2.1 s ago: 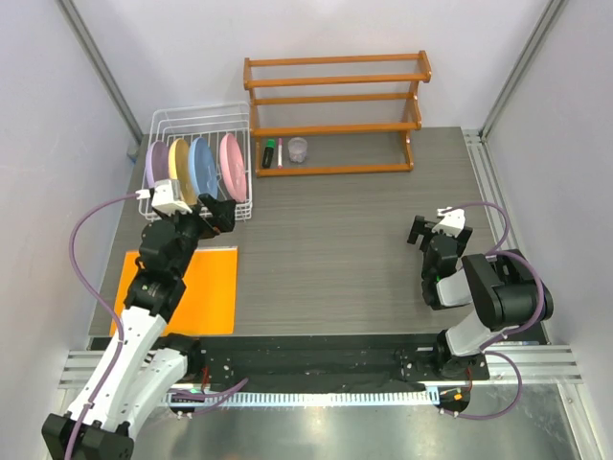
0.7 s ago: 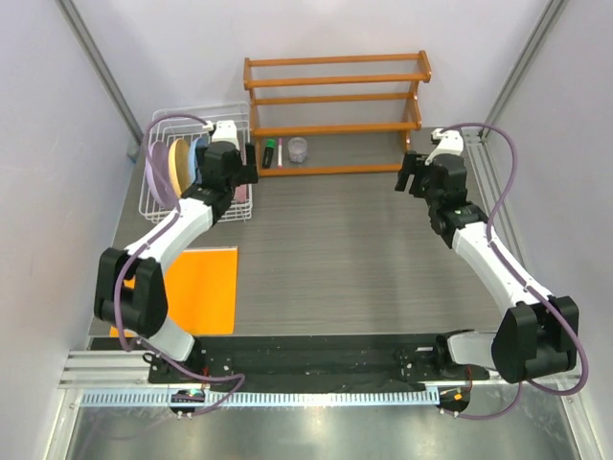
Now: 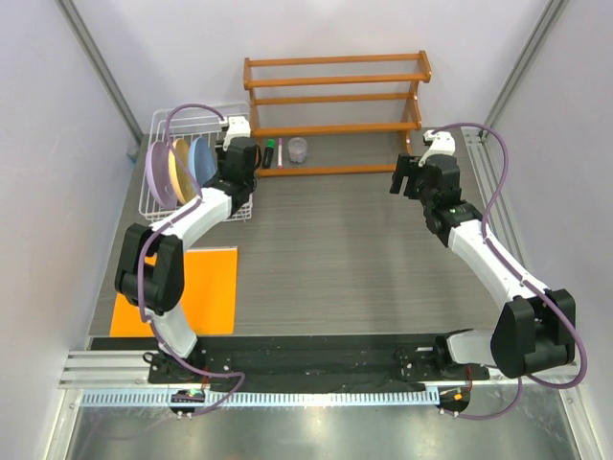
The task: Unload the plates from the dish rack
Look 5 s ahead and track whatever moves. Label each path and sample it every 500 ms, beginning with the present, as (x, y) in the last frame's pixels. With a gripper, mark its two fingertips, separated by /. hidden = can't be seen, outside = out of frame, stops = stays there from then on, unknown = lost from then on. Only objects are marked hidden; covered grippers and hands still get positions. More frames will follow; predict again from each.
pink plate: hidden hidden (228, 155) (245, 154) (291, 169) (321, 198) (328, 201) (343, 208) (357, 223) (357, 232) (357, 232)
robot's left gripper: (223, 162)/(232, 161) (220, 164)/(221, 164) (215, 151)/(216, 151) (220, 144)/(221, 144) (267, 169)/(267, 169) (289, 190)/(290, 190) (290, 195)/(290, 195) (259, 187)/(293, 186) (218, 183)/(255, 179) (197, 185)/(231, 178) (175, 183)/(208, 174)
robot's right gripper: (394, 176)/(424, 178) (394, 176)/(424, 178) (392, 176)/(423, 178) (380, 179)/(409, 180) (350, 179)/(372, 179) (343, 192)/(364, 194) (349, 200)/(350, 200) (381, 207)/(382, 207) (387, 232)/(388, 232) (384, 225)/(403, 231) (395, 205)/(418, 211)

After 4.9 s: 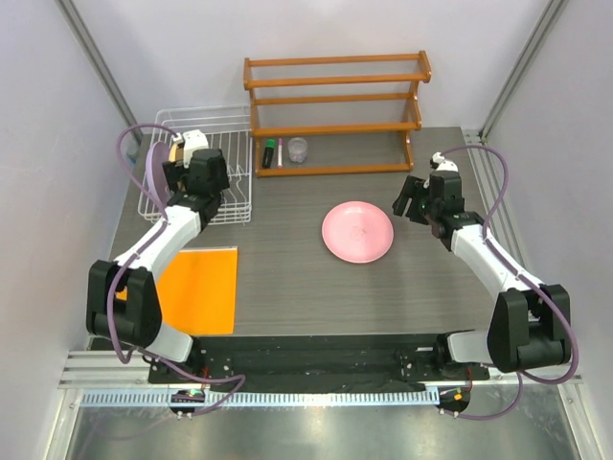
blue plate: hidden hidden hidden (203, 173) (203, 173) hidden (207, 167) (208, 156) (250, 155) (295, 188) (312, 203)
robot's left gripper: (177, 184)/(210, 175) (178, 177)/(210, 168) (175, 170)/(207, 161) (174, 161)/(206, 151) (180, 167)/(209, 159) (191, 169)/(199, 167) (195, 169)/(195, 169) (186, 157)/(187, 157) (226, 164)/(226, 164) (267, 193)/(267, 193) (275, 207)/(278, 206)
robot's right gripper: (395, 205)/(418, 211) (393, 210)/(416, 216) (388, 215)/(411, 221) (386, 216)/(408, 221) (386, 216)/(408, 222) (386, 217)/(407, 223) (386, 217)/(407, 223) (383, 215)/(406, 220) (347, 205)/(368, 205) (331, 203)/(350, 203) (335, 206)/(336, 206)

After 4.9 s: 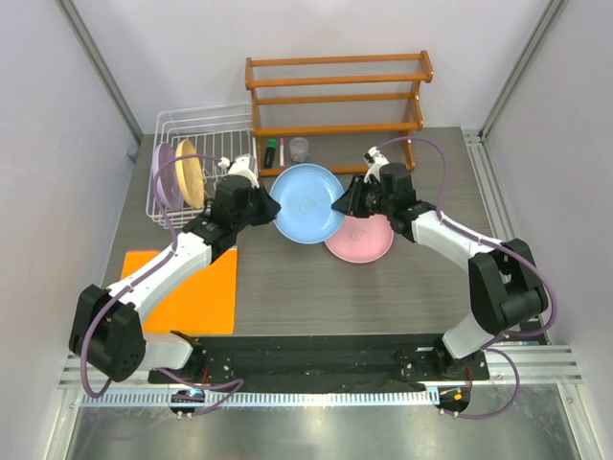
blue plate: (307, 203) (336, 203) (349, 217) (353, 226) stops
yellow plate: (190, 173) (190, 173) (190, 173) (190, 173) (190, 173) (190, 173) (190, 173) (190, 173) (187, 171) (179, 160) (220, 162)
robot's left gripper: (278, 205)/(279, 205) (248, 202)/(280, 197) (210, 193)/(246, 187) (197, 193)/(233, 187) (170, 187)/(205, 177) (168, 178)/(199, 170) (170, 173)/(187, 168) (178, 175)/(182, 173) (175, 176)/(176, 176) (165, 166)/(166, 166) (212, 161)/(212, 161)
robot's right gripper: (334, 206)/(337, 206) (363, 208)/(364, 208) (382, 222)/(383, 222) (376, 224)/(397, 229) (385, 218)/(412, 223) (384, 218)/(411, 223) (383, 220)/(409, 225) (382, 221)/(408, 225) (381, 221)/(407, 225) (379, 220)/(405, 224) (367, 212)/(392, 215)

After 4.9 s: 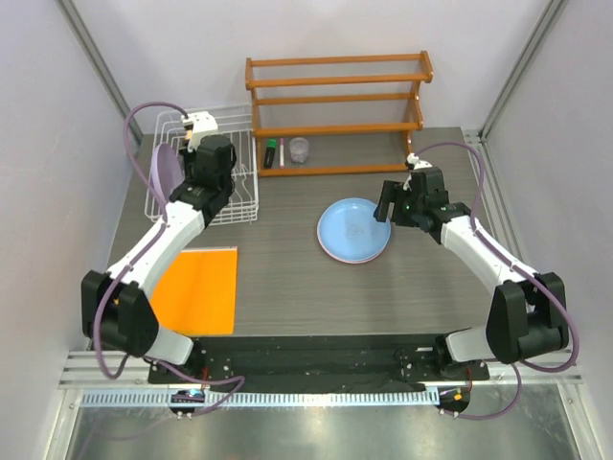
yellow plate: (199, 153) (287, 187) (314, 202) (331, 210) (347, 217) (352, 224) (354, 229) stops
robot's left gripper: (187, 162)/(188, 162) (256, 190)/(257, 190) (284, 205)/(284, 205) (287, 212)/(298, 210) (246, 199)/(276, 196) (193, 194)/(228, 188) (161, 188)/(194, 176) (147, 188)/(178, 176) (144, 187)/(167, 178) (153, 182)/(153, 182) (146, 181)/(147, 181)
robot's right gripper: (375, 214)/(401, 217) (349, 203)/(372, 205) (340, 204)/(360, 206) (348, 207)/(350, 207) (378, 217)/(380, 218) (373, 225)/(385, 228) (381, 217)/(404, 221) (382, 220)/(405, 224) (379, 221)/(400, 224) stops

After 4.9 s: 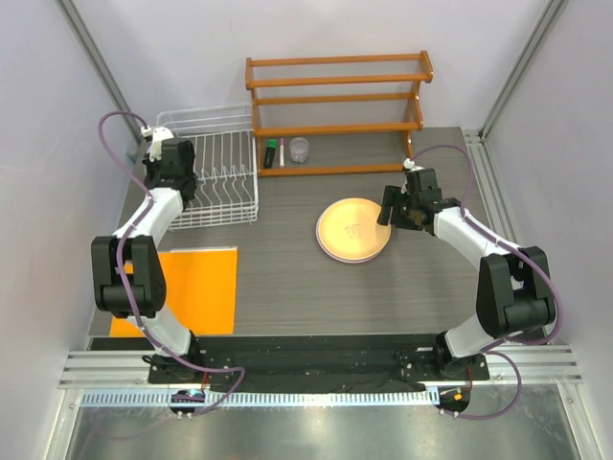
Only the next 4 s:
purple plate: hidden hidden (237, 164) (298, 196) (320, 210) (338, 213) (354, 218) (355, 226) (354, 228)
robot's left gripper: (147, 182)/(148, 182) (134, 163)/(134, 163) (211, 175)/(212, 175) (273, 207)/(274, 206) (288, 218)/(290, 218) (250, 209)/(281, 205) (229, 209)/(263, 205) (227, 210)/(261, 207) (218, 208)/(253, 204)
robot's right gripper: (379, 221)/(400, 224) (379, 218)/(401, 221) (370, 206)/(390, 209) (345, 212)/(363, 213) (349, 217)/(350, 217) (374, 218)/(375, 218) (379, 223)/(383, 223) (378, 220)/(402, 225) (405, 213)/(435, 221)

